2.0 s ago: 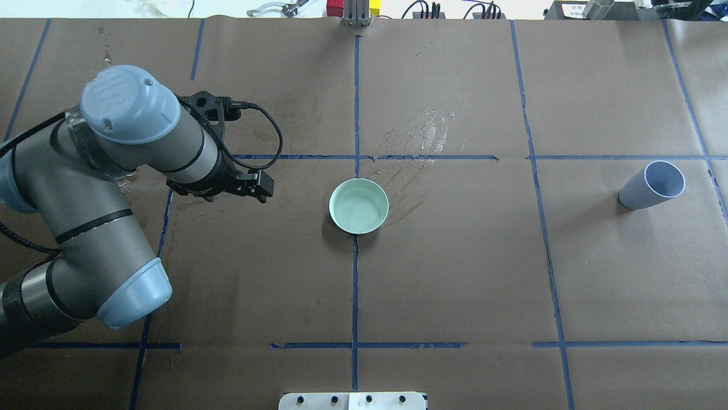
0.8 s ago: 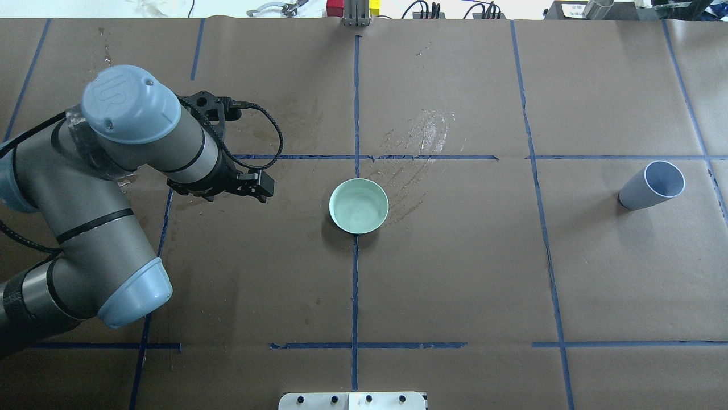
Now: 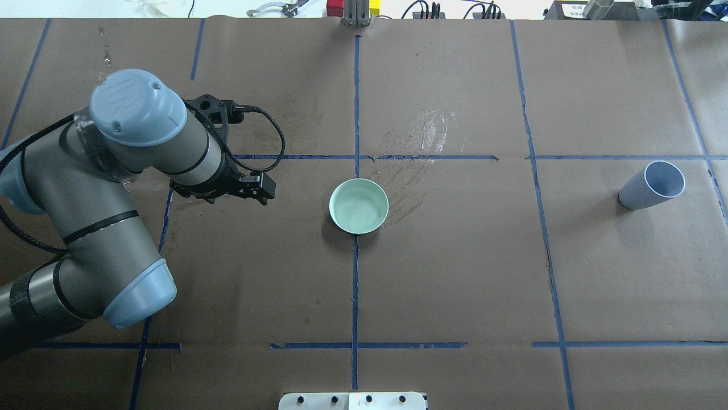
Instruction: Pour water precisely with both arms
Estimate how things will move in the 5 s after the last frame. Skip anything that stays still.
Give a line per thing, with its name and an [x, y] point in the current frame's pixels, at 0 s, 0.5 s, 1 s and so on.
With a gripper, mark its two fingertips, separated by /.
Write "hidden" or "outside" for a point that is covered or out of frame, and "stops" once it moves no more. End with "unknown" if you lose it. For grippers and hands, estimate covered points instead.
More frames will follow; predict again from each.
light green bowl: [358, 206] [358, 206] [358, 206] [358, 206] [359, 207] [359, 203] [350, 185] [261, 166] [181, 164] [115, 170] [68, 182]
robot's left gripper: [221, 204]/[269, 205] [266, 209]/[310, 205] [296, 210]/[338, 201] [309, 222]/[348, 211] [331, 220]/[338, 218] [335, 216]/[336, 215] [319, 194]/[320, 194] [249, 174]/[250, 173] [145, 164]/[146, 164] [56, 177]/[57, 177] [37, 185]/[38, 185]

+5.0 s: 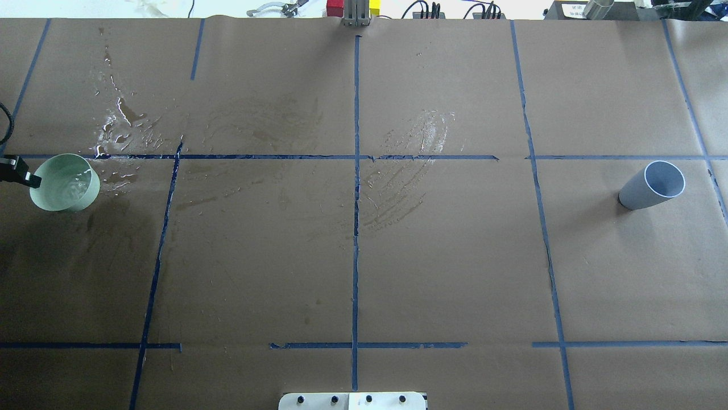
light green bowl: [65, 183] [64, 187] [65, 190] [70, 196] [74, 201] stops
robot's left gripper: [37, 185]/[38, 185] [35, 189]/[36, 189] [38, 194]/[39, 194] [45, 201]/[45, 201] [44, 202]/[45, 202] [32, 201]/[54, 200] [14, 184]/[50, 186] outside outside outside outside

